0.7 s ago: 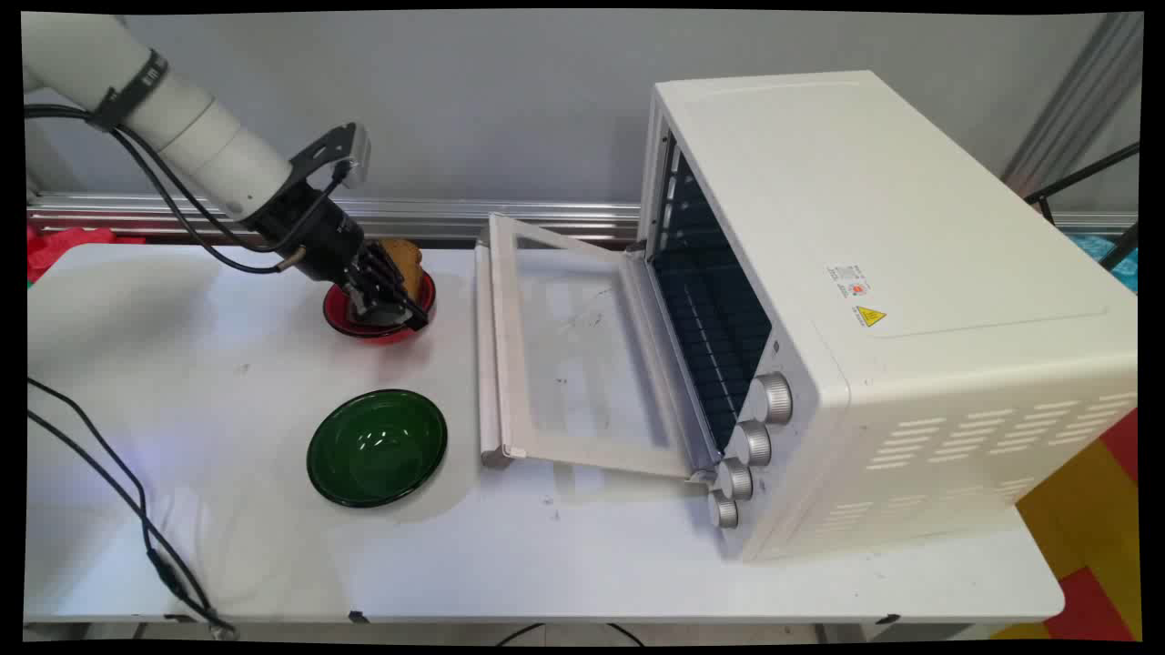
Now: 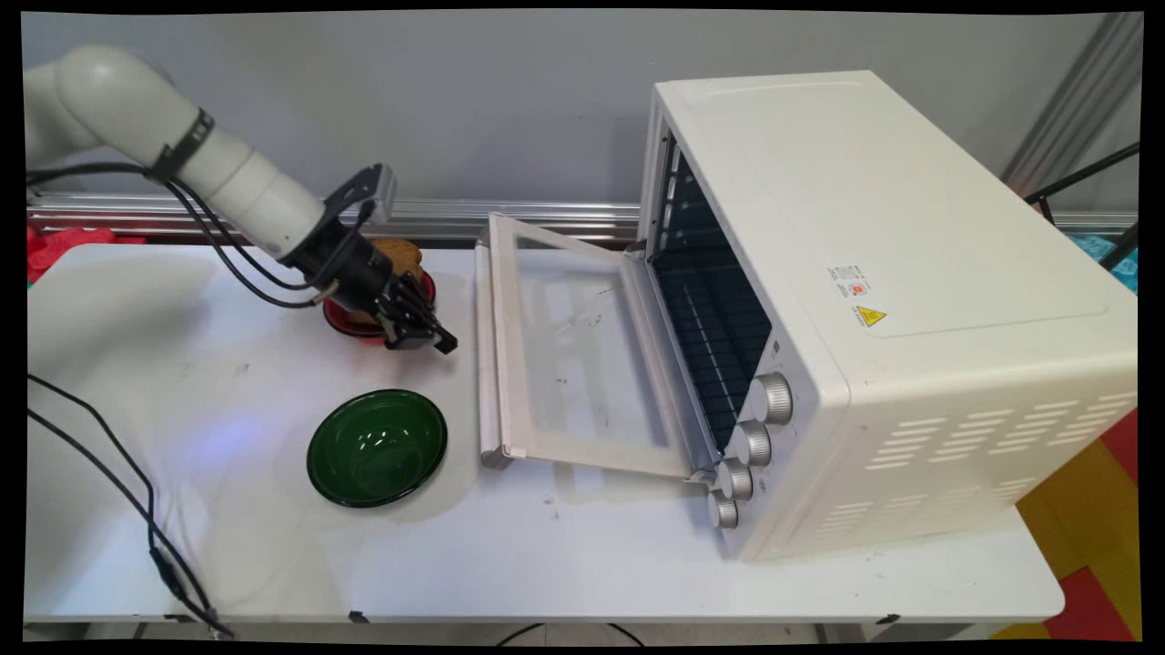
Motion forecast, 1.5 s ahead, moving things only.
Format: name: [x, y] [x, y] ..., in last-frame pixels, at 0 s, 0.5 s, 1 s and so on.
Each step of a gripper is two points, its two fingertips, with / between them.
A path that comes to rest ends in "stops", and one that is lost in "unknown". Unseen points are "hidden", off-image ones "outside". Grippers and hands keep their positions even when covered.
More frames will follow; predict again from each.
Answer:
white oven door with glass window: [575, 346] [576, 345] [583, 333] [603, 309]
black robot gripper: [446, 351]/[455, 342] [472, 354]/[478, 343] [489, 333]/[492, 322] [519, 298]/[521, 287]

